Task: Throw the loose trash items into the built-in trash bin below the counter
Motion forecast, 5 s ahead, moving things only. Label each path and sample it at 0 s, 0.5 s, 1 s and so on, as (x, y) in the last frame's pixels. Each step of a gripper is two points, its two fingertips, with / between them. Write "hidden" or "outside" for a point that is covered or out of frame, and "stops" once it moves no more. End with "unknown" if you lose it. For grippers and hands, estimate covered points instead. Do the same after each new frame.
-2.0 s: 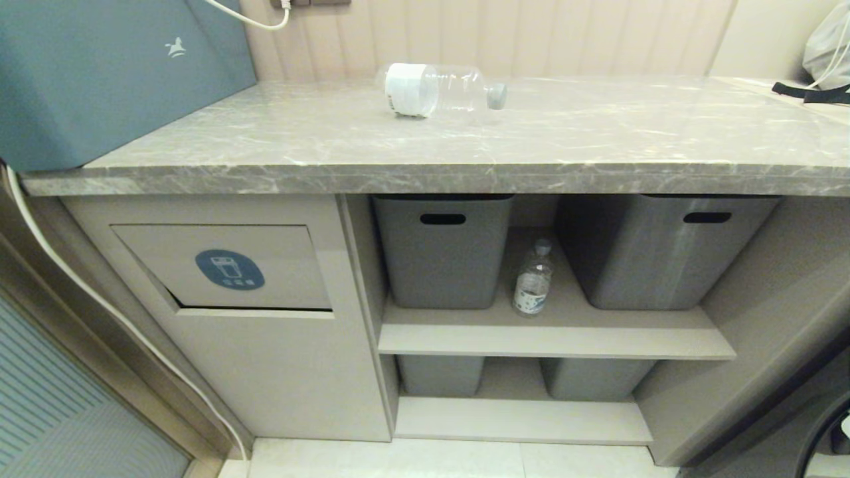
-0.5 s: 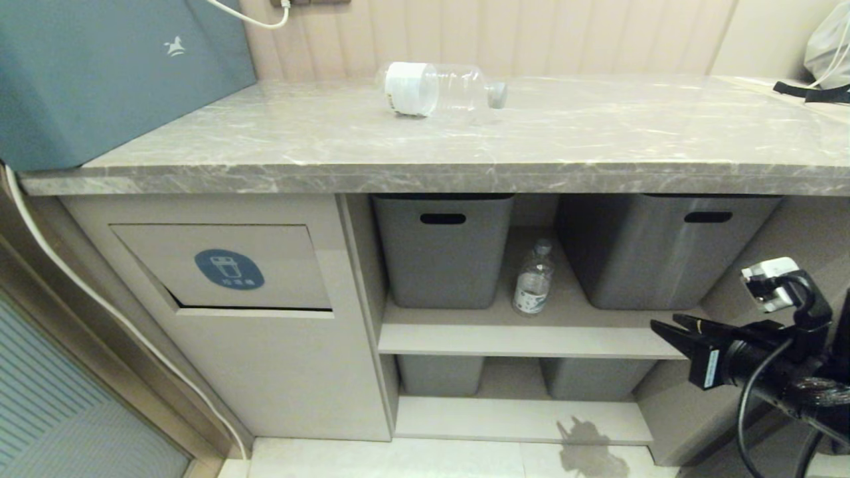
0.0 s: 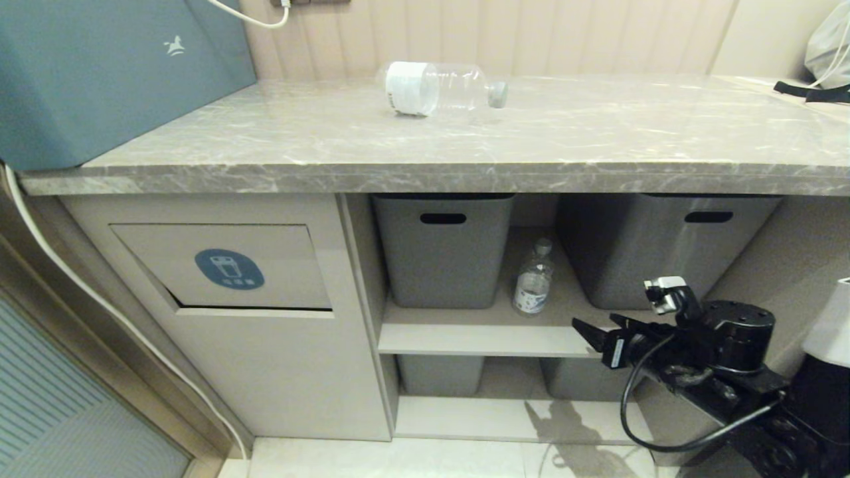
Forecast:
clear plastic water bottle: (533, 279) (533, 279) (533, 279) (533, 279) (532, 278) (532, 279) (534, 284) (531, 346) (510, 345) (506, 326) (501, 307)
robot's left gripper: outside outside outside outside outside outside outside outside outside outside (30, 441)/(60, 460)
robot's right gripper: (579, 306)/(618, 303) (542, 281)/(583, 277) (528, 274)/(570, 269) (522, 263)/(564, 258) (518, 259)/(560, 254) (521, 256)/(551, 253) (528, 261)/(548, 260) (520, 317)/(542, 315) (497, 316)/(523, 311) (497, 300)/(523, 296) (491, 274)/(516, 271)

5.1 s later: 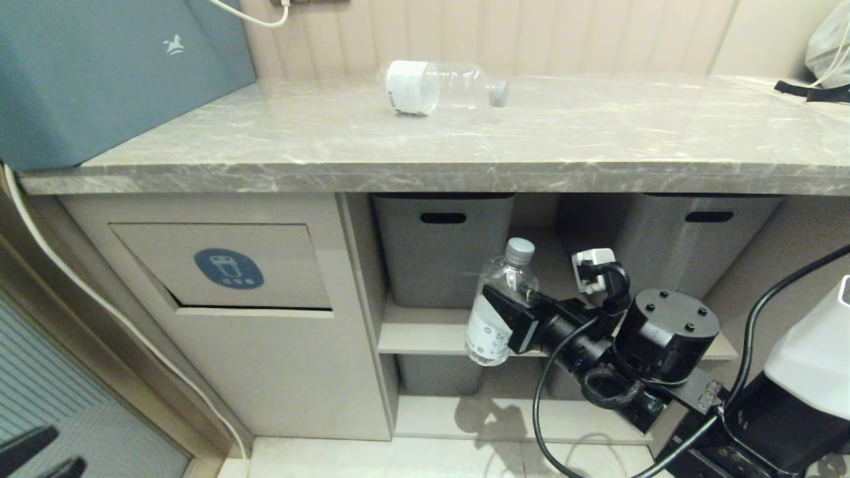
clear plastic water bottle: (501, 304) (490, 306) (480, 311) (475, 313) (475, 313) (477, 311) (462, 319) (436, 335) (386, 365) (324, 381) (314, 386)
robot's left gripper: (59, 415)/(91, 438) (325, 340)/(359, 392) (413, 327)/(457, 384) (434, 311)/(478, 365) (444, 305)/(486, 356) (458, 307)/(482, 335) (451, 314)/(473, 338) (433, 341)/(455, 369) (387, 365)/(412, 403) (343, 373)/(369, 418) (337, 381)/(363, 425)
robot's right gripper: (491, 273)/(516, 270) (489, 269)/(514, 266) (469, 281)/(494, 275) (461, 281)/(484, 277) (453, 288)/(476, 281) (453, 301)/(477, 292) (459, 328)/(496, 312) (567, 310)/(570, 309) (679, 318)/(681, 318) (826, 362)/(828, 361) outside

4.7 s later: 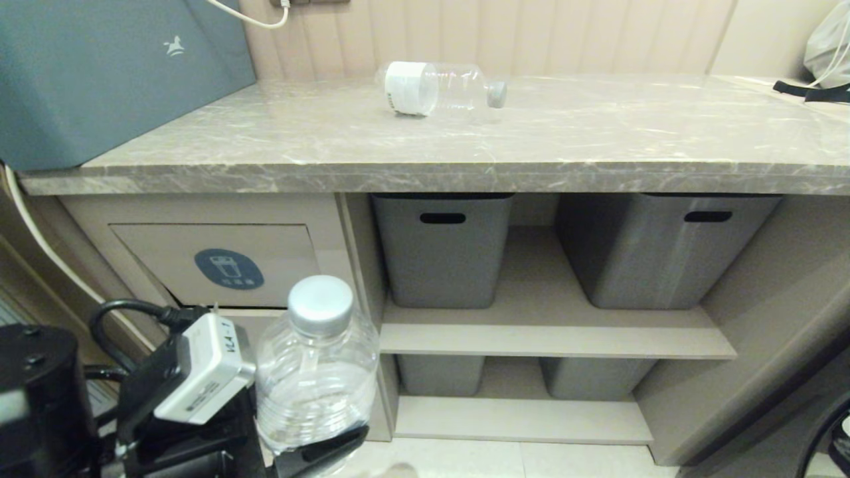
clear plastic water bottle: (316, 380) (314, 388) (331, 364) (311, 372) (274, 386) (178, 386) (158, 327) (204, 285) (220, 278) (235, 271) hidden
trash bin flap with blue sticker: (224, 267) (224, 267) (224, 267) (224, 267) (224, 267) (224, 267) (224, 267) (225, 266) (227, 256) (230, 245) (229, 240)
robot's left gripper: (340, 373)/(366, 419) (336, 383)/(362, 428) (349, 362)/(376, 403) (350, 379)/(376, 416) (278, 404)/(305, 418) (206, 415)/(227, 395) (198, 336)/(190, 302) (238, 299)/(227, 270) (259, 284)/(249, 258) (271, 291)/(256, 252) (272, 289)/(257, 244)
robot's right gripper: (845, 425)/(848, 424) outside outside outside stops

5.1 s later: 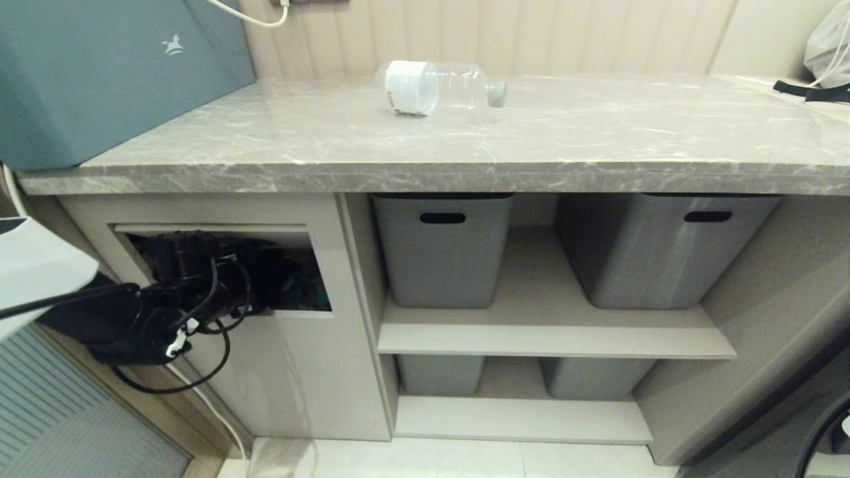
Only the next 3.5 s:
trash bin flap with blue sticker: (228, 239) (226, 265) stops
robot's left gripper: (271, 291)/(257, 244) (248, 330)/(233, 275) (206, 366)/(206, 298) (131, 416)/(185, 385) outside outside outside outside

